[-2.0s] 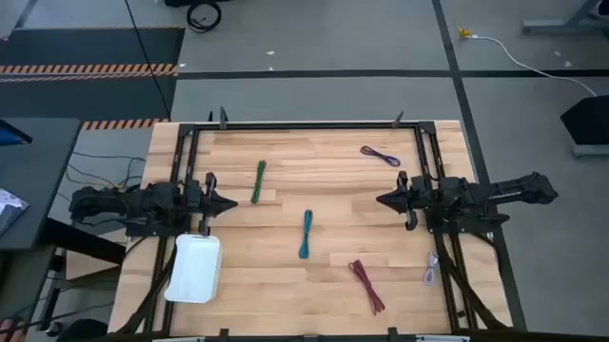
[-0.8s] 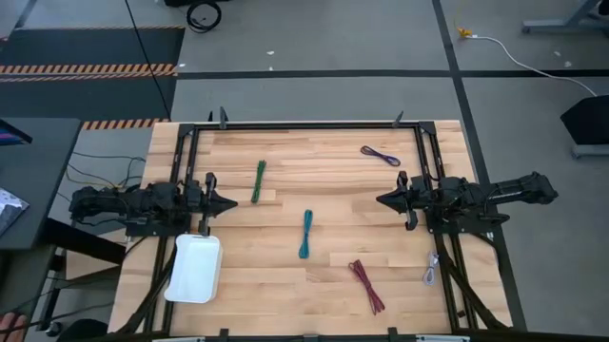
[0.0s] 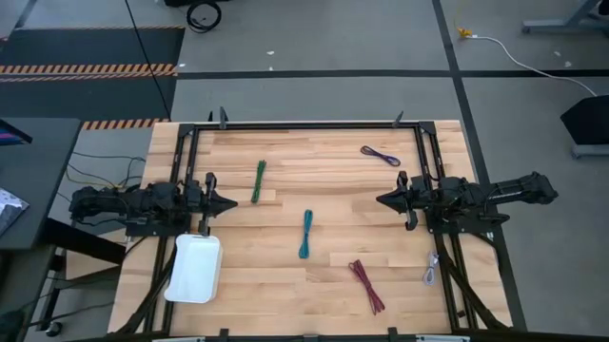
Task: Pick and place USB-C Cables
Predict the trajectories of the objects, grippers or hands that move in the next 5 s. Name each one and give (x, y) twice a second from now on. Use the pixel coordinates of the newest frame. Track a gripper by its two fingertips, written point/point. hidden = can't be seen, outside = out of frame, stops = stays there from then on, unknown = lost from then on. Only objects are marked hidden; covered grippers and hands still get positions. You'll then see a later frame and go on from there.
robot's left gripper: (237, 204)/(237, 204) (237, 204)/(237, 204) (237, 204)/(237, 204) (237, 204)/(237, 204) (230, 196)/(230, 196) (226, 200)/(226, 200) (234, 193)/(233, 199) (234, 183)/(232, 201) (231, 177)/(230, 195) (223, 163)/(228, 180) (224, 158)/(231, 176)
robot's right gripper: (376, 199)/(376, 198) (376, 199)/(376, 198) (376, 199)/(376, 198) (376, 199)/(376, 198) (376, 199)/(376, 198) (376, 197)/(376, 197) (379, 192)/(379, 191) (383, 188)/(383, 188) (382, 194)/(381, 189) (375, 193)/(376, 173) (356, 174)/(364, 150)

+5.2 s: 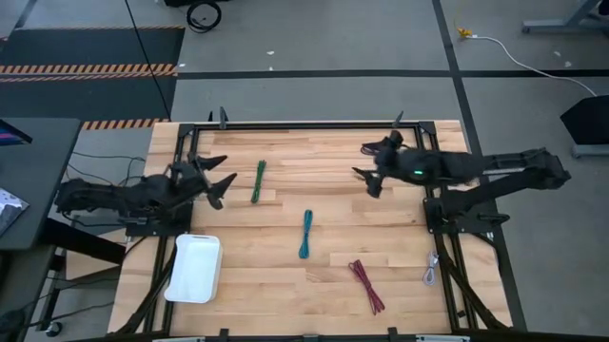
dark purple cable: (381, 156) hidden (381, 156) (381, 156) (381, 156) (381, 156) (380, 158) (369, 162) (343, 169) (316, 174) (290, 177)
robot's right gripper: (352, 167)/(362, 146) (374, 163)/(384, 145) (376, 166)/(387, 150) (377, 162)/(389, 148) (376, 164)/(387, 150) (378, 170)/(389, 157) (377, 170)/(387, 158) (381, 166)/(382, 165) (361, 178)/(361, 178) (319, 178)/(319, 178) (298, 180)/(298, 180)

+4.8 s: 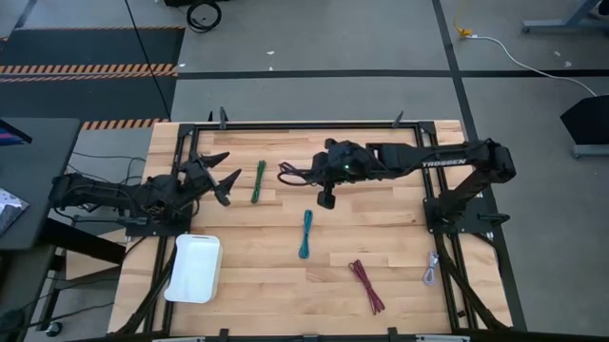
dark purple cable: (298, 174) (280, 182) (266, 190) (260, 188) (260, 187) (252, 185) (219, 197) (197, 235) (195, 269) (195, 278) (205, 271)
robot's left gripper: (230, 153)/(241, 169) (240, 174)/(240, 196) (242, 175)/(243, 197) (247, 173)/(248, 195) (265, 171)/(267, 185) (266, 175)/(266, 175) (247, 179)/(247, 180) (213, 228)/(213, 228) (208, 255)/(208, 255) (205, 266)/(205, 266) (204, 269)/(207, 270)
robot's right gripper: (305, 177)/(305, 177) (282, 188)/(282, 188) (266, 192)/(266, 192) (258, 191)/(258, 191) (260, 193)/(261, 193) (281, 201)/(282, 192) (315, 196)/(317, 187) (314, 189)/(315, 180) stops

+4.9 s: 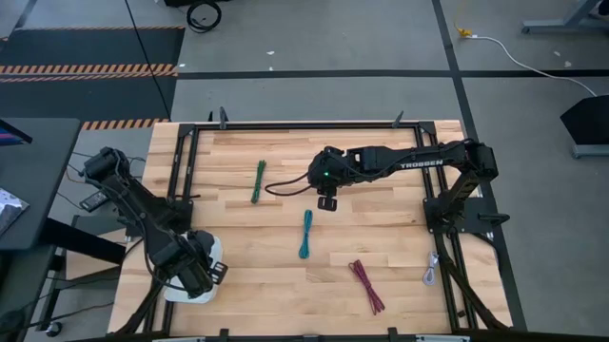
dark red cable: (367, 287) (367, 287) (367, 287) (367, 287) (367, 287) (367, 287) (367, 287) (368, 286) (368, 278) (351, 251) (334, 223)
robot's left gripper: (206, 268)/(207, 268) (199, 266)/(209, 271) (222, 214)/(231, 223) (254, 175)/(260, 188) (260, 169)/(266, 181) (262, 160)/(268, 172) (264, 160)/(271, 172) (265, 161)/(272, 173) (267, 165)/(273, 177) (267, 166)/(273, 178) (285, 186)/(288, 200)
robot's right gripper: (314, 187)/(315, 178) (314, 188)/(315, 179) (315, 188)/(316, 179) (327, 228)/(323, 220) (354, 251)/(357, 243) (365, 280)/(371, 272) (365, 291)/(373, 284) (366, 285)/(373, 278) (371, 276)/(372, 275) (353, 262)/(354, 262) (333, 207)/(334, 206)

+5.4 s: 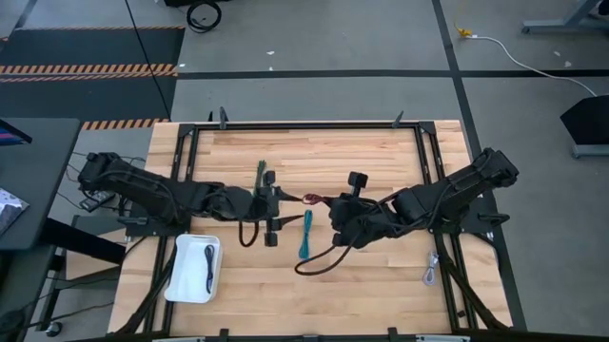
dark red cable: (321, 200) (312, 204) (308, 205) (306, 209) (290, 204) (235, 215) (189, 259) (195, 271) stops
robot's left gripper: (303, 199)/(303, 213) (306, 196)/(307, 211) (309, 199)/(309, 214) (310, 209)/(310, 213) (301, 202)/(301, 204) (262, 215)/(262, 216) (205, 244)/(205, 245) (211, 259)/(211, 260) (205, 259)/(206, 260) (203, 255)/(206, 257) (200, 252)/(210, 259)
robot's right gripper: (325, 200)/(325, 200) (318, 202)/(318, 201) (312, 202)/(312, 201) (309, 211)/(310, 206) (312, 212)/(312, 206) (318, 196)/(320, 190) (319, 187)/(320, 182) (318, 190)/(319, 185) (318, 192)/(319, 187) stops

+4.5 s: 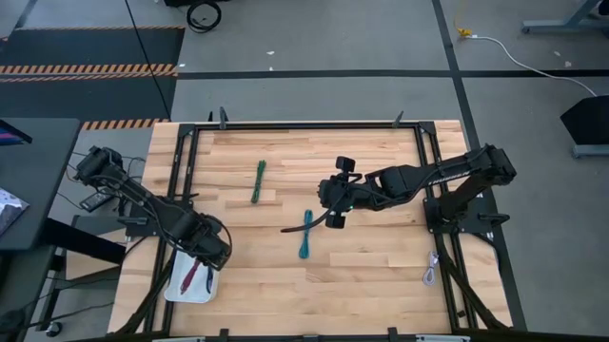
green cable: (259, 181) (259, 181) (259, 181) (259, 181) (259, 181) (259, 181) (259, 182) (254, 187) (236, 201) (218, 239) (196, 258)
robot's left gripper: (203, 255)/(206, 257) (200, 252)/(210, 259) (216, 237)/(225, 247) (235, 186)/(244, 196) (258, 175)/(267, 182) (255, 174)/(263, 179) (256, 179)/(264, 184) (261, 184)/(262, 185) (241, 195)/(242, 196) (229, 231)/(230, 232) (206, 262)/(207, 264)
robot's right gripper: (319, 192)/(320, 187) (318, 195)/(319, 190) (320, 196)/(320, 190) (326, 210)/(326, 205) (327, 216)/(327, 211) (327, 219)/(327, 214) (327, 219)/(327, 214) (326, 219)/(326, 214) (322, 216)/(322, 210) stops

